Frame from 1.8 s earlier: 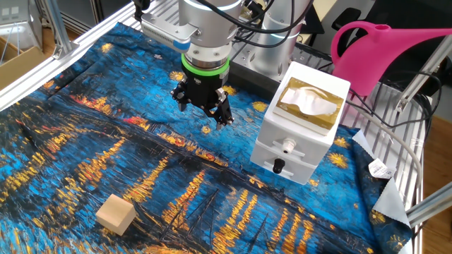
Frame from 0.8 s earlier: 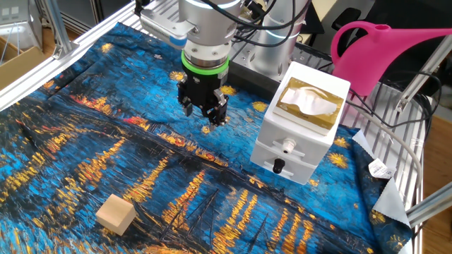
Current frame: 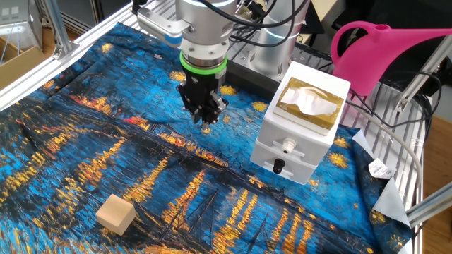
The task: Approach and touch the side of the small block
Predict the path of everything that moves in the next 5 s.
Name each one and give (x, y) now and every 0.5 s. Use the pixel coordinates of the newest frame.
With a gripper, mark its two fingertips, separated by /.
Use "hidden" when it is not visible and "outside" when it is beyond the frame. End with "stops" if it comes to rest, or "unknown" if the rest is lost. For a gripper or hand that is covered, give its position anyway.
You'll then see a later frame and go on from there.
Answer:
gripper: (205, 126)/(198, 122) (204, 126)/(199, 122) (202, 124)/(202, 124) (202, 124)/(202, 124) (201, 124)/(201, 124) (197, 128)/(197, 128) (183, 139)/(183, 139) (168, 150)/(168, 150) (153, 160)/(153, 160) (155, 166)/(155, 166) (154, 166)/(154, 166)

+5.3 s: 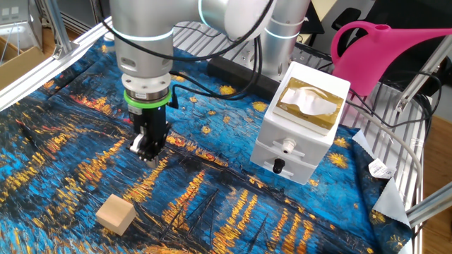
gripper: (151, 165)/(151, 165) (153, 163)/(153, 163) (151, 165)/(151, 165) (152, 166)/(152, 166) (154, 165)/(154, 165) (152, 166)/(152, 166) (152, 168)/(152, 168) (151, 174)/(151, 174) (139, 180)/(139, 180) (133, 186)/(133, 186) (131, 192)/(131, 192)

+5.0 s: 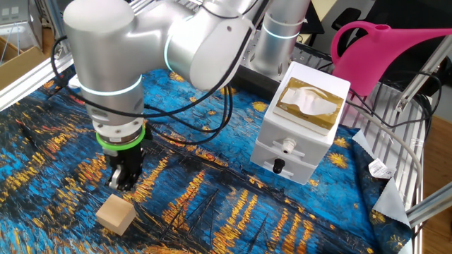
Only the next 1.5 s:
small wooden block: (116, 214) (115, 216) (112, 220) (109, 222)
gripper: (131, 192)/(131, 192) (125, 199)/(125, 199) (116, 204)/(116, 204) (120, 196)/(120, 196)

